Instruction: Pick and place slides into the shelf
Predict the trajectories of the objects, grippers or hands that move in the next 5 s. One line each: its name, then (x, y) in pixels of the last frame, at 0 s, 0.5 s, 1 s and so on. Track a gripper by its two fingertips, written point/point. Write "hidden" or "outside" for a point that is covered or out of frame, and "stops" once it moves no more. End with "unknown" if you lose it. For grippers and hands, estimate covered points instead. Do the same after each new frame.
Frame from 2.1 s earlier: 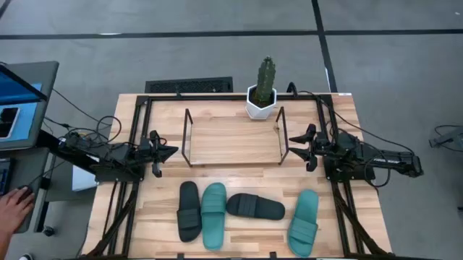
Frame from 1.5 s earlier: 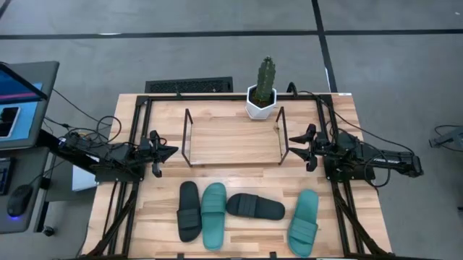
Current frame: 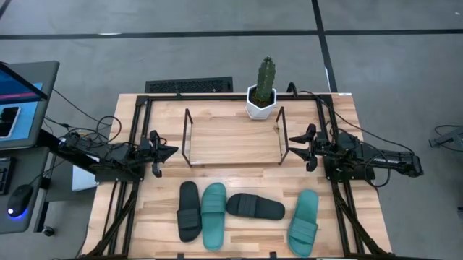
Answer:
robot's left gripper: (179, 148)/(179, 148) (179, 148)/(179, 148) (179, 148)/(179, 148) (178, 149)/(178, 149) (143, 159)/(143, 159) (164, 180)/(164, 180) (155, 186)/(155, 186) (163, 196)/(163, 196) (178, 220)/(178, 220) (191, 234)/(191, 234) (188, 245)/(188, 245)

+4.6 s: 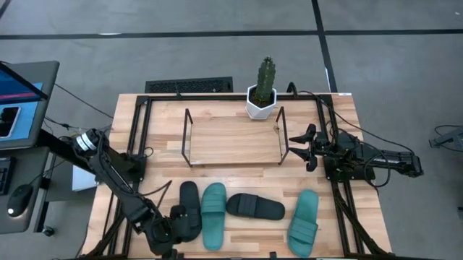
robot's left gripper: (191, 239)/(191, 239) (189, 242)/(189, 242) (189, 238)/(188, 248) (189, 246)/(189, 256) (196, 249)/(198, 258) outside outside (186, 212)/(188, 223) (183, 217)/(183, 228) (186, 210)/(186, 220) (186, 207)/(187, 217)

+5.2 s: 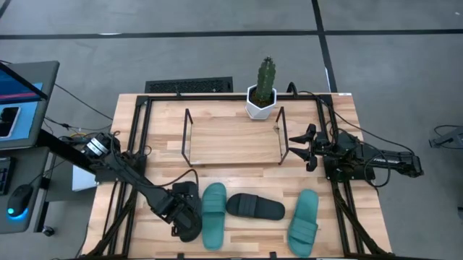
black slide sandal: (190, 212) (190, 212) (189, 212) (189, 213) (187, 217) (184, 220) (188, 217) (203, 200) (210, 177) (217, 154) (220, 144)
robot's left gripper: (187, 205)/(188, 215) (187, 206)/(187, 216) (188, 207)/(188, 217) (185, 215)/(185, 220) (185, 221)/(185, 221) (185, 228)/(185, 228) (187, 224)/(187, 225) (201, 207)/(201, 207) (208, 186)/(208, 186) (216, 158)/(216, 158) (216, 142)/(216, 142)

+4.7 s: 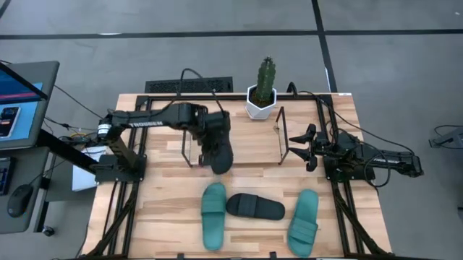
robot's left gripper: (217, 150)/(217, 150) (217, 142)/(217, 142) (217, 150)/(217, 150) (219, 144)/(219, 144) (222, 144)/(222, 144) (221, 145)/(221, 145) (219, 148)/(219, 148) (221, 147)/(221, 147) (220, 142)/(220, 146) (216, 136)/(215, 144) (219, 146)/(219, 153)

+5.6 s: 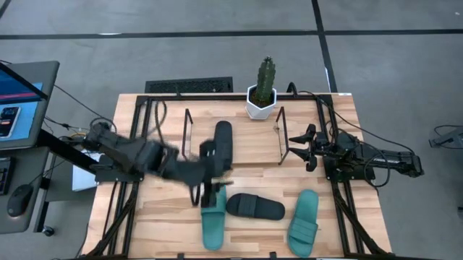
robot's left gripper: (234, 170)/(234, 181) (229, 204)/(232, 215) (219, 212)/(221, 223) (214, 192)/(218, 202) (204, 168)/(207, 178) (191, 164)/(190, 172) (184, 166)/(182, 172) (183, 164)/(181, 170) (183, 162)/(181, 168) (183, 162)/(181, 168) (184, 166)/(182, 172)
robot's right gripper: (288, 148)/(289, 139) (288, 148)/(289, 140) (288, 148)/(289, 140) (288, 148)/(289, 140) (288, 148)/(289, 139) (288, 148)/(289, 140) (288, 148)/(289, 139) (296, 146)/(292, 142) (294, 158)/(290, 156) (282, 195)/(281, 192) (261, 212)/(262, 201)

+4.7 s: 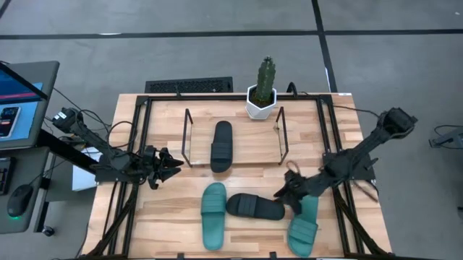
black slide sandal: (255, 207) (255, 207) (255, 207) (256, 207) (266, 208) (260, 188) (247, 171) (237, 170) (233, 166) (235, 171) (237, 177)
robot's left gripper: (184, 163)/(182, 169) (185, 167)/(182, 172) (185, 167)/(182, 172) (185, 168)/(182, 173) (185, 169)/(183, 174) (185, 169)/(183, 174) (185, 170)/(183, 174) (184, 166)/(182, 170) (185, 175)/(180, 178) (212, 191)/(211, 196) (226, 193)/(226, 197)
robot's right gripper: (273, 202)/(273, 197) (259, 209)/(260, 199) (250, 213)/(255, 210) (242, 213)/(248, 212) (255, 217)/(255, 217) (259, 197)/(259, 197) (252, 182)/(252, 182) (244, 184)/(244, 184) (243, 179)/(243, 179) (245, 183)/(245, 183) (249, 192)/(249, 192)

